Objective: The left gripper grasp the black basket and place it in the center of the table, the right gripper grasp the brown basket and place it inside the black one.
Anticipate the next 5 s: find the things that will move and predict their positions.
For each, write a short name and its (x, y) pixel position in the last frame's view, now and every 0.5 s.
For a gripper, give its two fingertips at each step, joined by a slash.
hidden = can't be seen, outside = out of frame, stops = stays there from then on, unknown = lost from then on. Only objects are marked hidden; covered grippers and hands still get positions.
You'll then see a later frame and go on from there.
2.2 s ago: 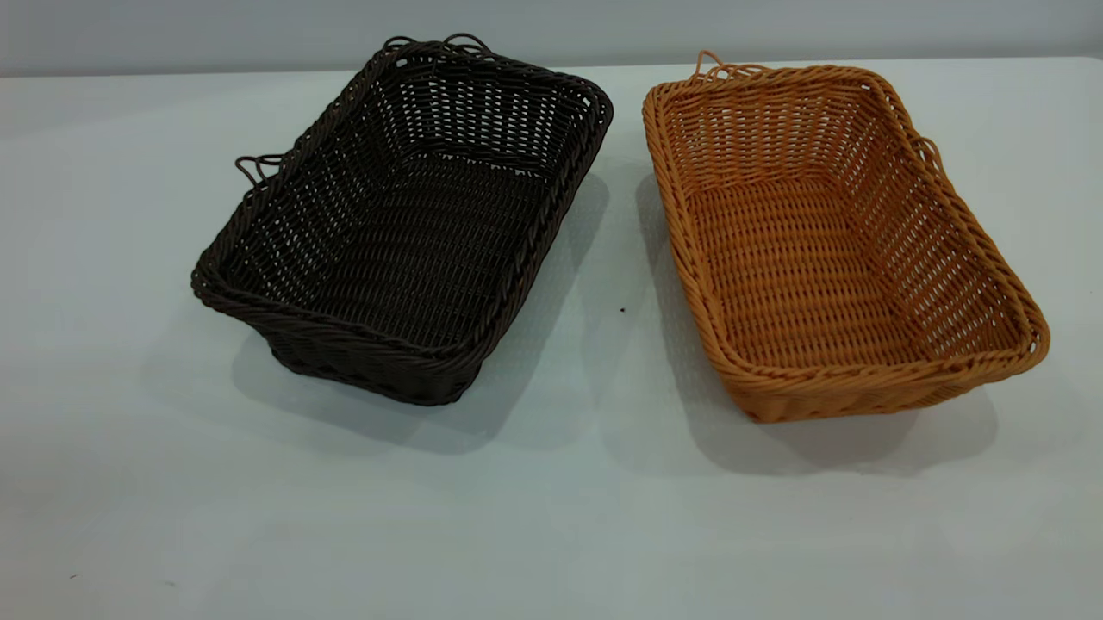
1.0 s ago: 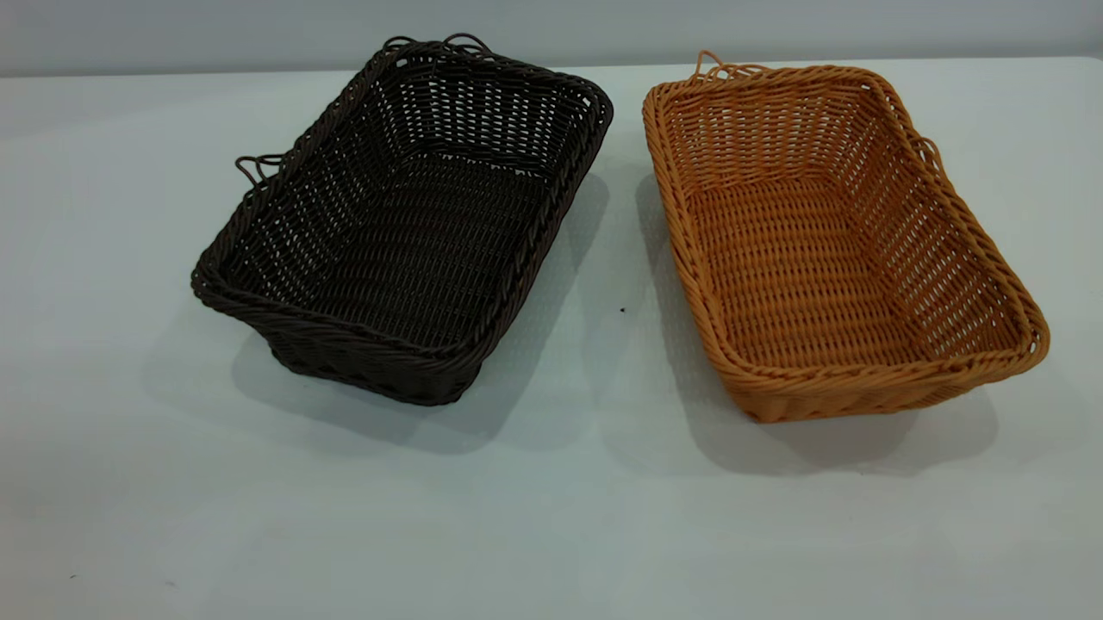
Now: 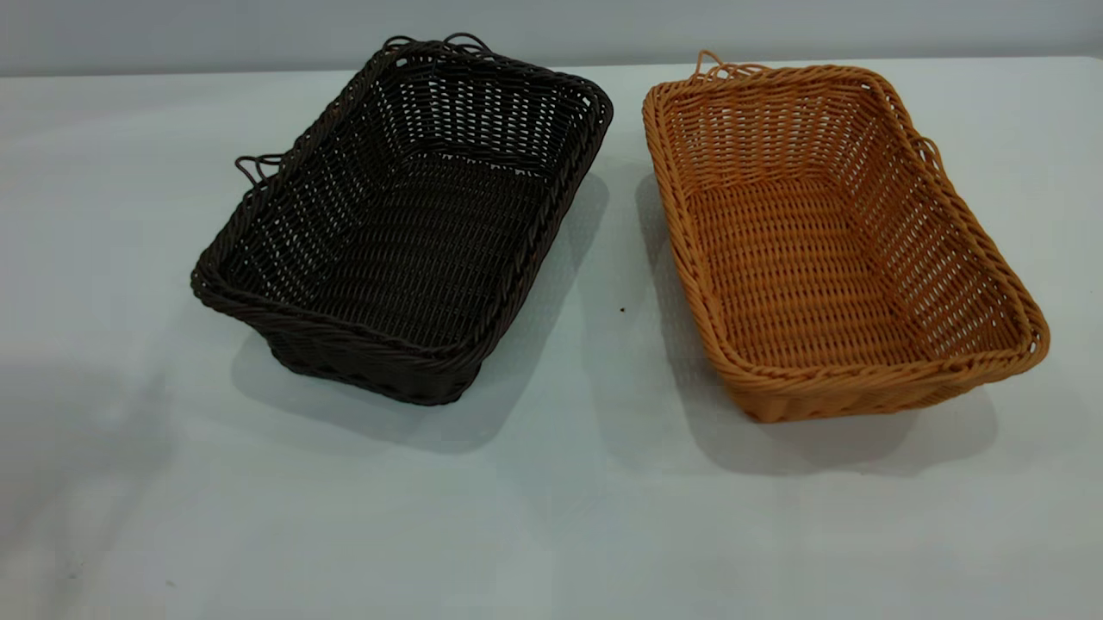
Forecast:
black wicker basket: (403, 226) (403, 226) (403, 226) (390, 208) (361, 168) (331, 129) (375, 198) (429, 283) (458, 308) (471, 307) (476, 307)
brown wicker basket: (836, 243) (836, 243) (836, 243) (829, 242) (813, 239) (796, 236) (892, 133) (1004, 15) (928, 18) (839, 25) (641, 122)
robot's left gripper: outside outside (328, 139)/(391, 146) (358, 169)/(384, 172) (318, 45)/(328, 46) (310, 24)/(319, 26) (372, 30)/(378, 36) (538, 161)/(539, 170) (579, 199)/(579, 216) (524, 19)/(562, 81) outside
robot's right gripper: outside outside outside (993, 243)/(1091, 323) (851, 342)/(917, 414) (855, 376)/(891, 415) (985, 205)/(992, 211) outside outside outside (807, 91)/(815, 97)

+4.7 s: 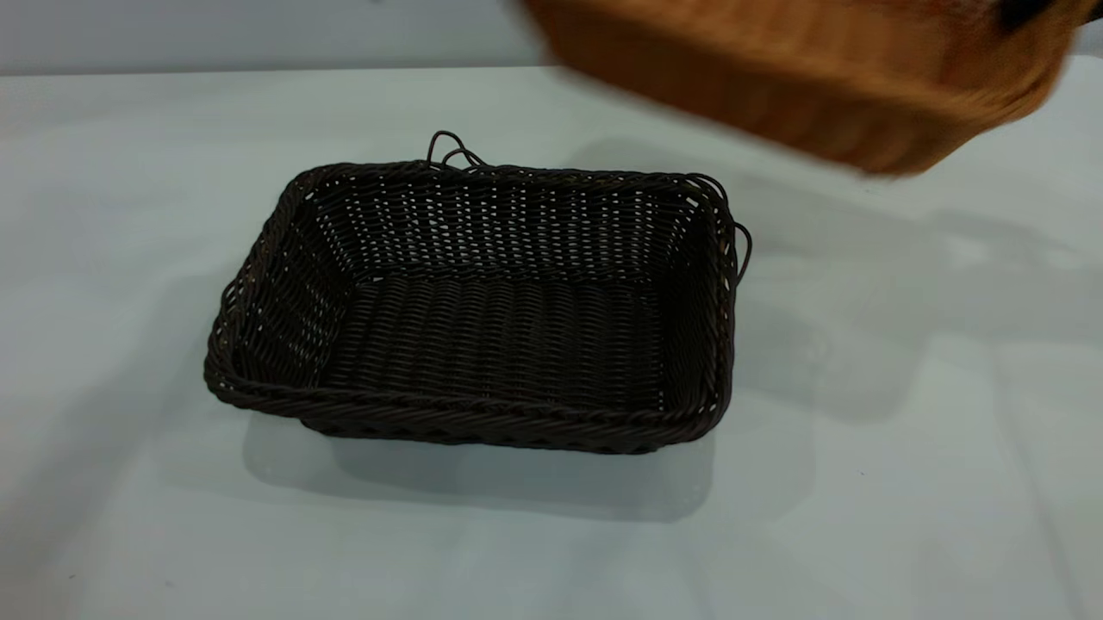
brown wicker basket: (807, 28) (548, 174) (461, 248) (465, 267) stops
robot's right gripper: (1034, 6)/(1040, 13) (718, 161)/(726, 166) (679, 249)/(703, 260) (666, 156)/(755, 183) outside outside outside outside outside outside outside

